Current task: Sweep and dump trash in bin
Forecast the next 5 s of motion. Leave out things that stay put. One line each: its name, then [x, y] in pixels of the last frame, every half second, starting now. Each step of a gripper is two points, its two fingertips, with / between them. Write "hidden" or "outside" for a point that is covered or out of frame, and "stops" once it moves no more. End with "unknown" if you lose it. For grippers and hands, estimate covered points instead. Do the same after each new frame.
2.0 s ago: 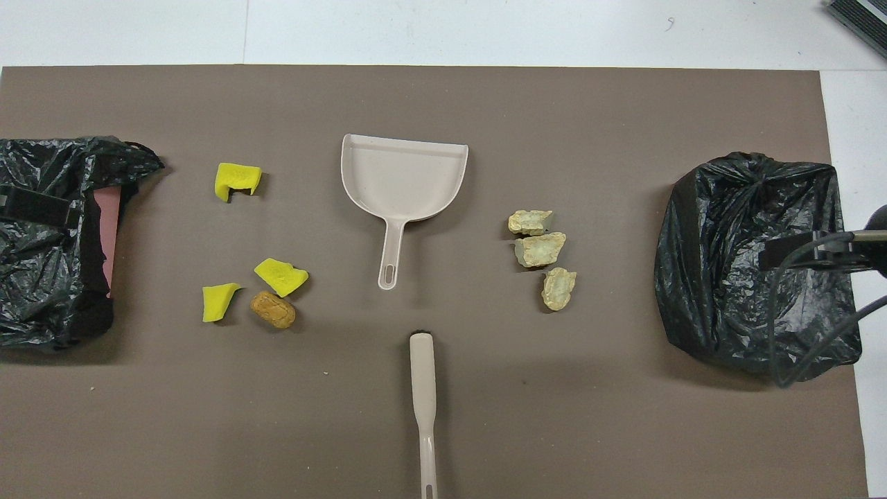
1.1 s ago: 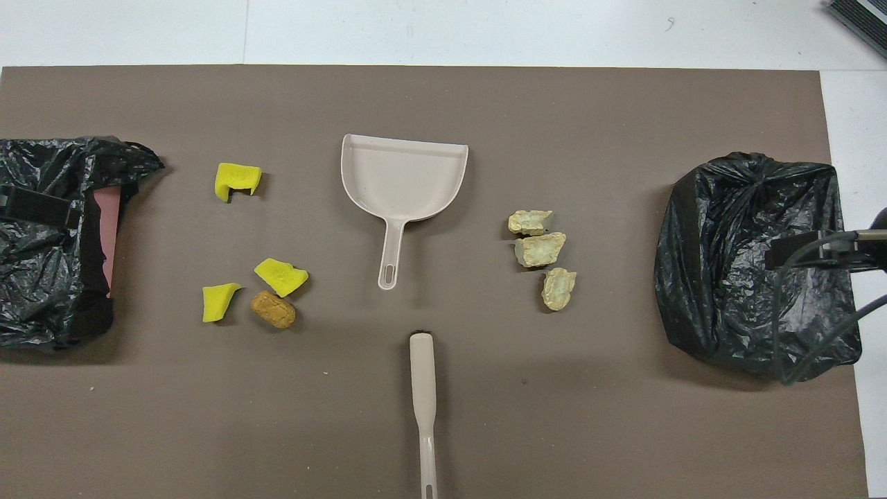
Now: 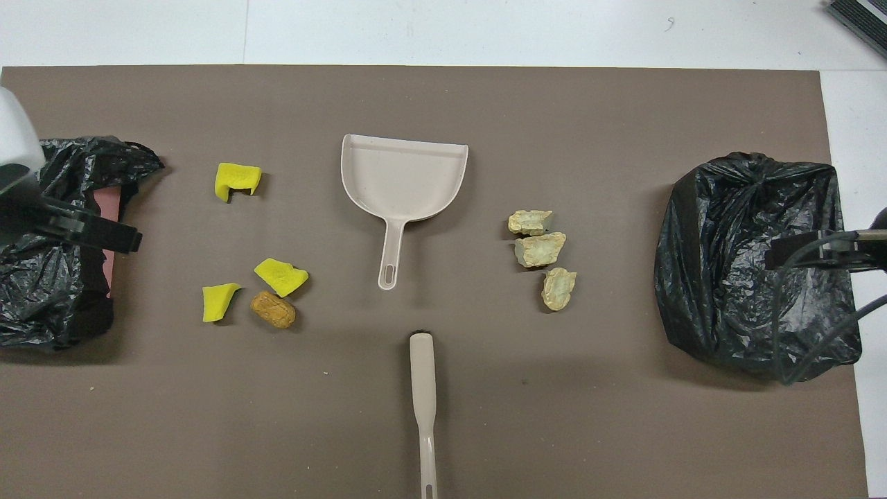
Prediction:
beige hand brush: [424, 410] [424, 410] [424, 410] [424, 410] [424, 410] [424, 410] [422, 412] [411, 410] [384, 395] [232, 321] [160, 289]
robot's left gripper: [138, 244]/[64, 224] [273, 327]/[205, 305] [392, 401]/[328, 384] [445, 441]/[391, 428] [450, 457]/[397, 447] [444, 463]/[413, 458] [425, 461]/[410, 459] [383, 441]/[367, 439] [297, 404]/[280, 401] [201, 353]/[183, 354] [134, 332]/[116, 333]
robot's right gripper: [849, 262]/[771, 260] [852, 262]/[774, 259] [850, 262]/[771, 260] [845, 262]/[767, 260] [844, 262]/[766, 260] [844, 262]/[766, 260] [844, 262]/[766, 261] [807, 263]/[733, 266] [718, 281]/[649, 283] [553, 252]/[492, 249] [450, 231]/[395, 225]

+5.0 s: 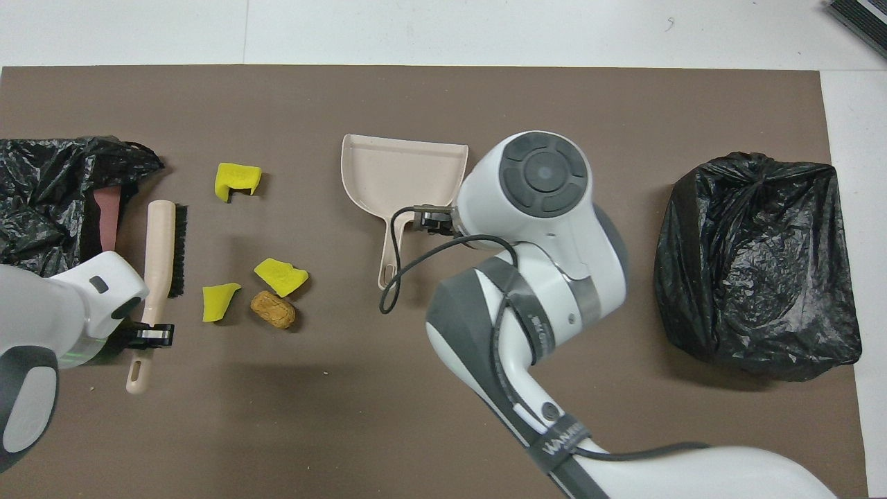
beige dustpan: [402, 189] [402, 189] [402, 189] [401, 189] [402, 189] [426, 197] [444, 212] [441, 215] [436, 218] [435, 242] [430, 247]
beige hand brush: [155, 287] [70, 260] [60, 258] [78, 263] [90, 268] [161, 344] [202, 369] [226, 370] [269, 363] [308, 317] [305, 299]
small yellow sponge piece: [219, 299] [219, 299] [219, 299] [219, 299] [219, 299] [219, 299] [219, 299] [226, 295] [241, 288] [268, 252] [273, 233]
diamond-shaped yellow sponge piece: [281, 276] [281, 276] [281, 276] [281, 276] [281, 276] [281, 276] [281, 276] [281, 276] [285, 272] [308, 241] [313, 227]
brown oval nugget: [273, 309] [273, 309] [273, 309] [273, 309] [273, 309] [273, 309] [273, 309] [274, 309] [280, 304] [315, 276] [323, 265]
robot's left gripper: [130, 331]/[113, 331] [75, 314]/[56, 314] [64, 310]/[46, 312] [88, 312]/[70, 314] [147, 340]/[128, 345] [184, 389]/[167, 395] [225, 410]/[209, 417] [259, 406]/[245, 415] [323, 379]/[312, 390] [351, 330]/[342, 342] [345, 321]/[335, 333]
robot's right gripper: [445, 232]/[390, 225] [422, 244]/[371, 242] [420, 243]/[376, 241] [406, 243]/[390, 243] [438, 230]/[420, 232] [483, 243]/[468, 252] [510, 236]/[501, 250] [506, 227]/[500, 242] [502, 232]/[495, 247] [499, 247]/[496, 263] [495, 256]/[490, 271]

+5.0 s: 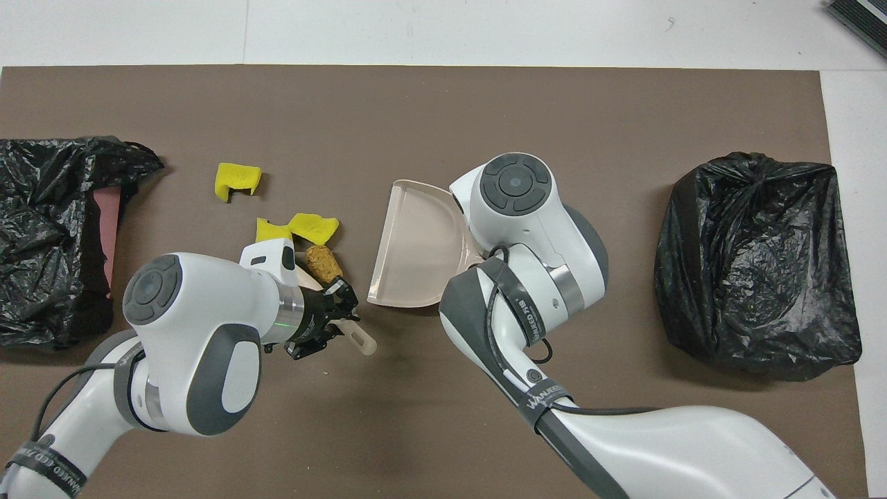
beige hand brush: [310, 299] [243, 290] [215, 297] [275, 297] [351, 299] [308, 274] [201, 233] [171, 213] [197, 220] [264, 249] [332, 277]
notched yellow sponge piece: [237, 179] [237, 179] [237, 179] [237, 179] [237, 179] [237, 179] [237, 179] [237, 179] [253, 183] [314, 201] [384, 218]
small yellow sponge piece: [273, 233] [275, 231] [276, 230] [304, 217] [323, 210] [326, 209] [326, 209] [326, 209] [326, 209] [345, 212] [407, 224]
diamond-shaped yellow sponge piece: [313, 227] [314, 225] [315, 225] [341, 216] [363, 209] [360, 207] [355, 208] [355, 208] [355, 208] [374, 208] [433, 209]
brown oval nugget: [323, 265] [320, 269] [319, 270] [330, 269] [379, 263] [403, 259] stops
robot's left gripper: [350, 317]/[340, 329] [264, 326]/[250, 335] [221, 343]/[206, 348] [286, 334]/[271, 338] [376, 347]/[362, 349] [339, 331]/[324, 333] [204, 285]/[188, 285] [158, 256]/[142, 255] [186, 267]/[171, 266] [259, 293]/[245, 290] [340, 328]/[326, 323]

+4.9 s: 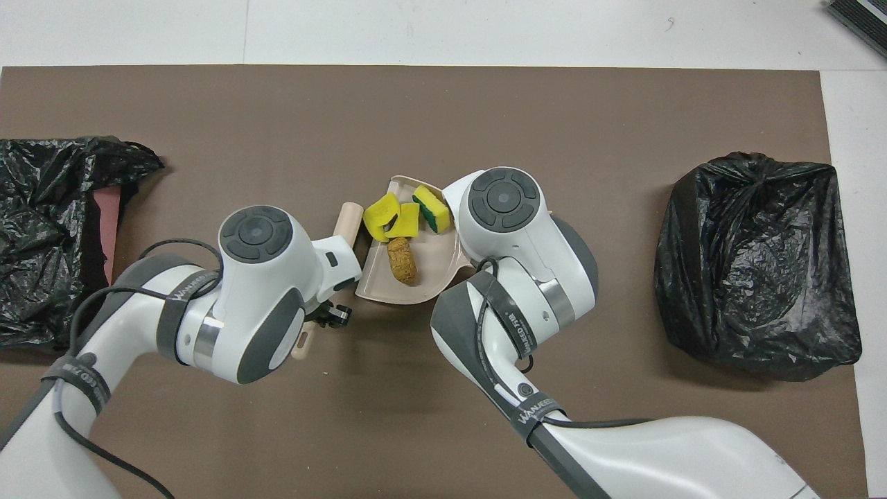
beige dustpan: [423, 244] [423, 244] [423, 244] [434, 234] [484, 217] [580, 205] [692, 221] [786, 258] [828, 267] [836, 262] [845, 261]
beige hand brush: [328, 274] [343, 286] [324, 283] [302, 276] [299, 274] [315, 297] [344, 353] [369, 385] [376, 393] stops
notched yellow sponge piece: [381, 215] [395, 226] [397, 239] [408, 233] [460, 214] [555, 197] [664, 210] [756, 254] [793, 268] [784, 268] [737, 270]
small yellow sponge piece: [405, 222] [415, 232] [416, 242] [426, 234] [478, 217] [577, 204] [686, 219] [781, 260] [818, 270] [809, 268] [768, 275]
diamond-shaped yellow sponge piece: [432, 208] [437, 213] [435, 217] [446, 208] [502, 191] [606, 180] [713, 196] [803, 231] [838, 235] [825, 228] [775, 240]
brown oval nugget: [402, 259] [414, 275] [417, 280] [429, 271] [477, 257] [568, 246] [676, 261] [779, 301] [816, 310] [773, 311] [745, 303]
robot's left gripper: [324, 319]/[310, 315] [356, 336]/[342, 331] [316, 326]/[300, 325] [304, 322]/[288, 322] [306, 319]/[290, 320] [324, 338]/[308, 340] [351, 398]/[336, 399] [382, 431]/[367, 433] [387, 438]/[372, 440] [397, 400]/[348, 404] [305, 300]/[245, 298]
robot's right gripper: [488, 253]/[484, 269] [488, 253]/[484, 269] [488, 253]/[484, 269] [494, 249]/[489, 265] [569, 239]/[561, 256] [671, 238]/[661, 255] [794, 255]/[783, 272] outside outside outside outside

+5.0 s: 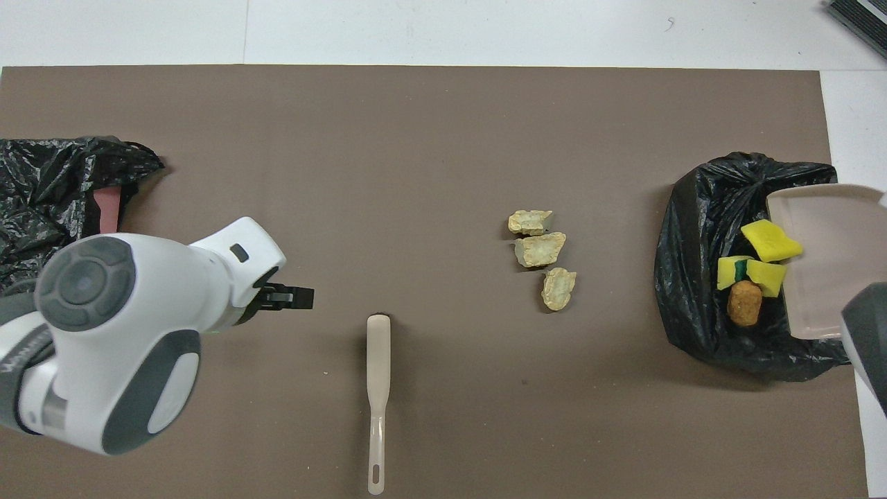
beige dustpan: [845, 261] [849, 275] [846, 298] [869, 301] [863, 299] [768, 274] [652, 243] [535, 202] [444, 174] [393, 175] [386, 181]
notched yellow sponge piece: [733, 270] [728, 274] [724, 282] [748, 281] [761, 280] hidden hidden [761, 280] stops
small yellow sponge piece: [765, 276] [758, 284] [749, 300] [768, 300] [778, 299] hidden hidden [778, 299] stops
diamond-shaped yellow sponge piece: [771, 241] [768, 255] [757, 275] [776, 270] [788, 270] [789, 270] hidden [790, 270] stops
brown oval nugget: [744, 302] [739, 309] [733, 317] [734, 315] [735, 313] hidden hidden [735, 313] stops
robot's left gripper: [297, 295]/[237, 292] [188, 252]/[116, 242] [91, 233]/[11, 223] [77, 220]/outside stops
robot's right gripper: outside outside outside outside outside outside [730, 298]/[711, 312] [562, 270]/[542, 273] [445, 235]/[427, 234] [395, 231]/[378, 230] [388, 239]/[369, 238]

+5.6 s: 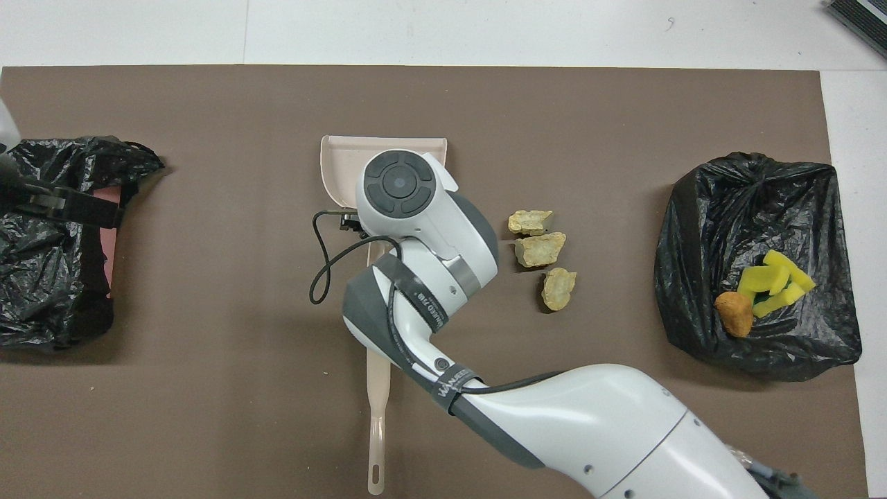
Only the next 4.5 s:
beige dustpan: [383, 187] [383, 187] [383, 187] [383, 187] [383, 187] [383, 187] [388, 186] [378, 181] [338, 171] [314, 180]
beige hand brush: [378, 395] [378, 395] [378, 395] [378, 395] [378, 395] [378, 395] [378, 395] [384, 396] [396, 398] [456, 365]
robot's left gripper: [114, 215]/[35, 199] [169, 188]/[96, 173] [301, 189]/[240, 173] [361, 208]/[305, 198] [385, 228]/[331, 217] [397, 239]/[347, 229] [393, 245]/[368, 240] [373, 240]/[356, 235] [298, 226]/[283, 215] [247, 220]/[238, 204]
robot's right gripper: [418, 228]/[366, 223] [450, 242]/[396, 235] [428, 352]/[372, 345] [416, 433]/[362, 430] [414, 460]/[360, 459] [409, 452]/[359, 455] [407, 450]/[364, 453] [395, 452]/[380, 453] [404, 455]/[389, 456] [458, 434]/[441, 433]

